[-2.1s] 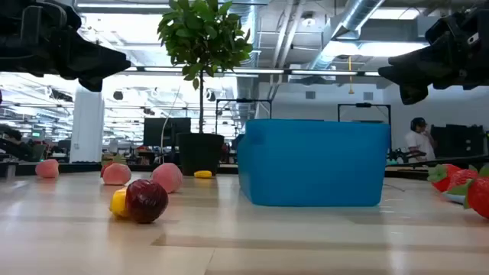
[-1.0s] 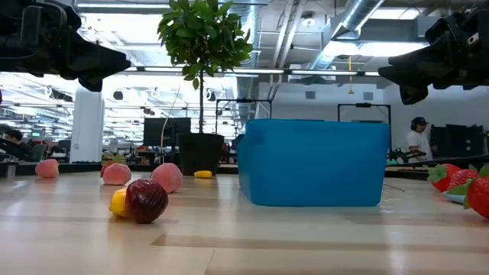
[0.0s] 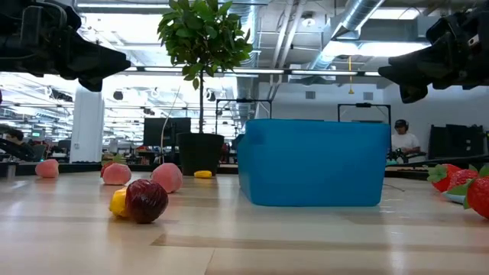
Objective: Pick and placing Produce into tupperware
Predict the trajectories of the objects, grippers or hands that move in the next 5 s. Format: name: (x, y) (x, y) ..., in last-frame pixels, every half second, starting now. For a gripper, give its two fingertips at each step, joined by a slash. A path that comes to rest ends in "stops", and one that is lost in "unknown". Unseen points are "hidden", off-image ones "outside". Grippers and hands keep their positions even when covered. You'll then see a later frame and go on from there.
red toy strawberry: (445, 177) (445, 177) (445, 177) (445, 177) (445, 177) (445, 177) (445, 177) (445, 177) (447, 177) (461, 176) (431, 178)
robot's left gripper: (130, 66)/(126, 61) (131, 67)/(127, 60) (131, 70)/(129, 61) (131, 52)/(127, 41) (128, 42)/(123, 30) (126, 48)/(121, 36) stops
robot's right gripper: (389, 63)/(379, 72) (392, 31)/(381, 45) (387, 32)/(378, 48) (388, 17)/(378, 34) (360, 81)/(347, 88) (435, 136)/(412, 138) (440, 159)/(419, 159) (431, 165)/(410, 165) (434, 169)/(419, 169) (429, 169)/(428, 169) (392, 165)/(392, 165)

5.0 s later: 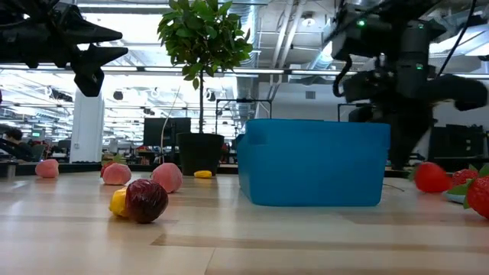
red toy strawberry: (431, 178) hidden (350, 43) (370, 10) (395, 13) hidden hidden hidden hidden (354, 15) (315, 38)
robot's left gripper: (127, 50)/(123, 38) (128, 50)/(124, 39) (129, 51)/(125, 40) (128, 44)/(124, 33) (128, 47)/(124, 36) (129, 51)/(125, 40) (130, 52)/(126, 42) (130, 55)/(127, 45) (131, 62)/(128, 52) stops
robot's right gripper: (392, 165)/(392, 165) (339, 85)/(339, 85) (347, 16)/(347, 16) outside (400, 7)/(400, 7) outside outside outside outside outside outside

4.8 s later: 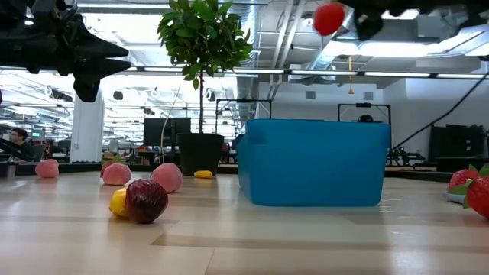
red toy strawberry: (329, 18) (296, 68) hidden hidden hidden hidden hidden hidden hidden hidden hidden
robot's left gripper: (131, 64)/(128, 55) (131, 65)/(128, 55) (130, 71)/(128, 61) (130, 71)/(128, 61) (130, 71)/(128, 61) (129, 76)/(127, 67) (128, 77)/(126, 68) (128, 76)/(125, 66) (128, 75)/(125, 67) (124, 95)/(122, 88) (116, 124)/(114, 121)
robot's right gripper: outside (291, 41)/(291, 41) (278, 114)/(278, 114) (277, 141)/(277, 142) (274, 136)/(270, 139) (271, 31)/(268, 37) outside outside (393, 5)/(388, 12) (396, 28)/(391, 34) (394, 36)/(389, 42)

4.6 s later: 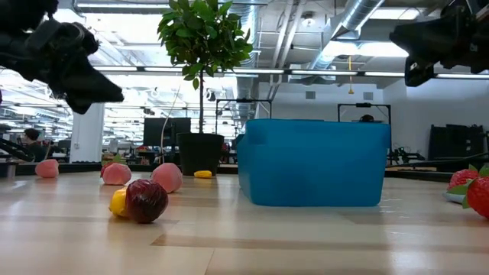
red toy strawberry: (112, 170) (112, 170) (112, 170) (113, 170) (115, 170) (117, 170) (118, 170) (140, 156) (182, 104) (202, 69) (208, 76)
robot's left gripper: (122, 101)/(120, 95) (114, 134)/(111, 132) (109, 157)/(106, 156) (110, 165)/(106, 167) (118, 165)/(112, 168) (115, 174)/(110, 177) (106, 178)/(105, 178) (122, 165)/(122, 165) (179, 106)/(179, 106) (193, 73)/(193, 73) (197, 78)/(197, 78)
robot's right gripper: (395, 31)/(389, 37) (394, 36)/(389, 42) (394, 39)/(389, 45) (394, 39)/(389, 46) (394, 40)/(389, 46) (393, 41)/(388, 48) (393, 45)/(388, 51) (392, 46)/(387, 52) stops

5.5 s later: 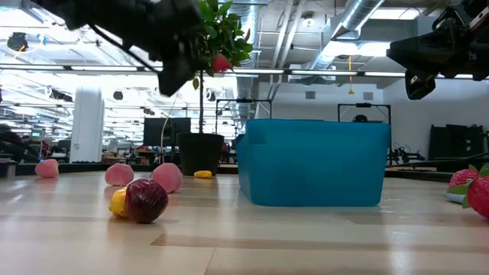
red toy strawberry: (220, 63) (233, 27) (241, 24) (246, 2) (261, 50) (275, 83) hidden hidden hidden hidden hidden
robot's left gripper: (209, 65)/(209, 65) (228, 41)/(228, 41) (235, 26)/(235, 26) (239, 3)/(239, 3) (252, 61)/(252, 61) (259, 96)/(259, 96) (256, 99)/(256, 97) (275, 63)/(277, 51) outside (159, 5)/outside (136, 13)/(126, 1)
robot's right gripper: (390, 49)/(386, 55) (390, 49)/(386, 55) (390, 49)/(386, 55) (390, 49)/(386, 55) (390, 51)/(386, 57) (390, 52)/(386, 58) (390, 52)/(386, 58) (390, 54)/(386, 61) (390, 54)/(386, 61) (390, 54)/(386, 60) (390, 64)/(386, 69)

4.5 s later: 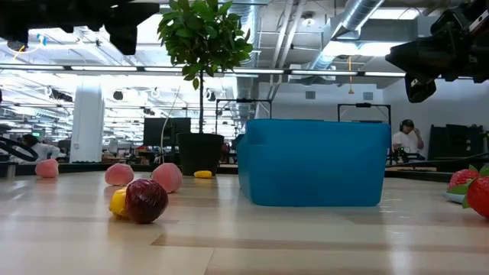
red toy strawberry: (465, 183) (465, 183) (465, 183) (465, 183) (465, 183) (465, 183) (465, 183) (465, 183) (464, 183) (464, 183) (417, 150)
robot's left gripper: (159, 5)/outside (136, 13)/(126, 1) (136, 29)/(126, 17) (136, 37)/(127, 25) stops
robot's right gripper: (390, 54)/(386, 60) (390, 64)/(386, 69) (389, 87)/(385, 92) (430, 101)/(422, 106) outside/(480, 145) outside outside/(482, 172) outside/(480, 168) outside outside (461, 162)/(461, 162)

